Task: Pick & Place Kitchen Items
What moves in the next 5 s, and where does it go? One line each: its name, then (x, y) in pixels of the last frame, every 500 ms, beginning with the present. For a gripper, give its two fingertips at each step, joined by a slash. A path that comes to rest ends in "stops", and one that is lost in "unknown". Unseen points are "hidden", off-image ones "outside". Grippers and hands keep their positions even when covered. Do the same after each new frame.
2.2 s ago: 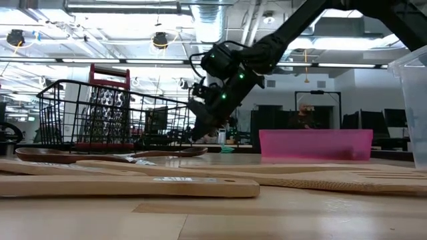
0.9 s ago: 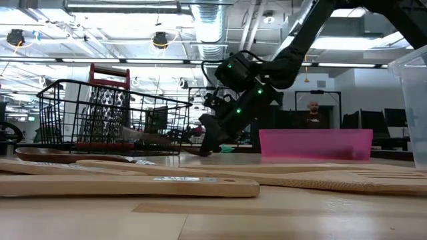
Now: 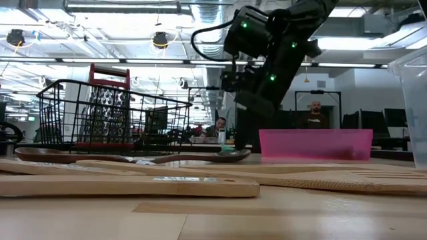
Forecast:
dark brown wooden spoon: (203, 157) (203, 157) (205, 157) (214, 158) hidden hidden hidden hidden hidden hidden hidden
robot's right gripper: (235, 149)/(235, 149) (185, 81)/(184, 82) (172, 147)/(170, 143) (205, 168)/(203, 165) (206, 118)/(206, 119) outside outside outside outside outside outside

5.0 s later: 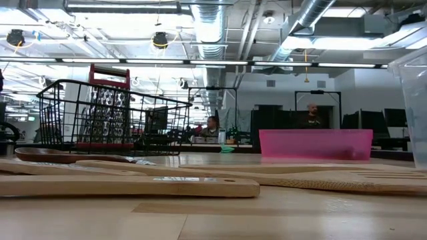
dark brown wooden spoon: hidden hidden hidden hidden hidden (137, 35) (129, 55) (115, 88) (102, 121) (102, 144) (102, 149)
robot's left gripper: outside outside outside outside outside outside (145, 53)/(145, 53) (131, 93)/(132, 93) (127, 105)/(128, 105) (124, 107)/(132, 106) (155, 16)/outside

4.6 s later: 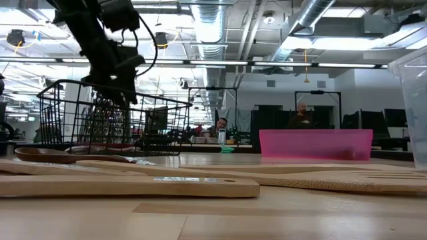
reddish brown wooden spoon: (72, 157) (72, 157) (72, 157) (72, 157) (72, 157) (88, 156) (120, 104) hidden hidden hidden hidden
robot's left gripper: (125, 105)/(135, 104) outside (149, 22)/outside (132, 116)/(106, 110) (100, 157)/(71, 157) (95, 160)/(94, 160) (128, 118)/(128, 118) outside outside outside outside

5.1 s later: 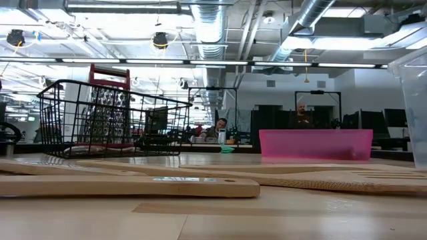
reddish brown wooden spoon: hidden hidden hidden hidden hidden (137, 1) (140, 23) (138, 59) (128, 99) (119, 116) (114, 126)
robot's left gripper: outside outside outside outside outside outside outside (151, 59)/(151, 58) (139, 97)/(140, 97) (127, 115)/(127, 115) (125, 125)/(125, 125)

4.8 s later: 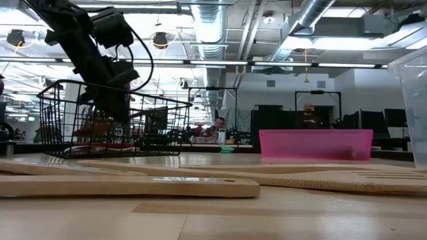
reddish brown wooden spoon: (116, 123) (112, 130) (108, 137) (108, 146) stops
light bamboo spoon: (50, 168) (50, 168) (50, 168) (50, 168) (50, 168) (50, 168) (50, 168) (50, 168) (50, 168) (50, 168) (54, 156)
robot's left gripper: (126, 121)/(126, 121) (123, 133)/(123, 133) (121, 137)/(122, 137) (125, 131)/(129, 130) (142, 76)/(148, 68) outside outside outside (43, 51)/outside (52, 127)/outside (52, 165)/outside

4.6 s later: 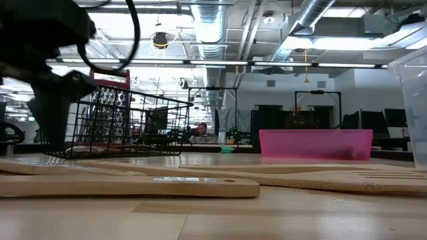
light bamboo spoon: (50, 168) (55, 153) (60, 138) (65, 123) hidden hidden hidden hidden (102, 15) (107, 19) (111, 21)
slotted bamboo spatula: (284, 179) (288, 180) (292, 180) (296, 181) stops
robot's left gripper: (57, 139)/(0, 136) (50, 168)/outside (25, 173)/(16, 173) (31, 126)/(23, 124) outside outside outside outside outside outside outside

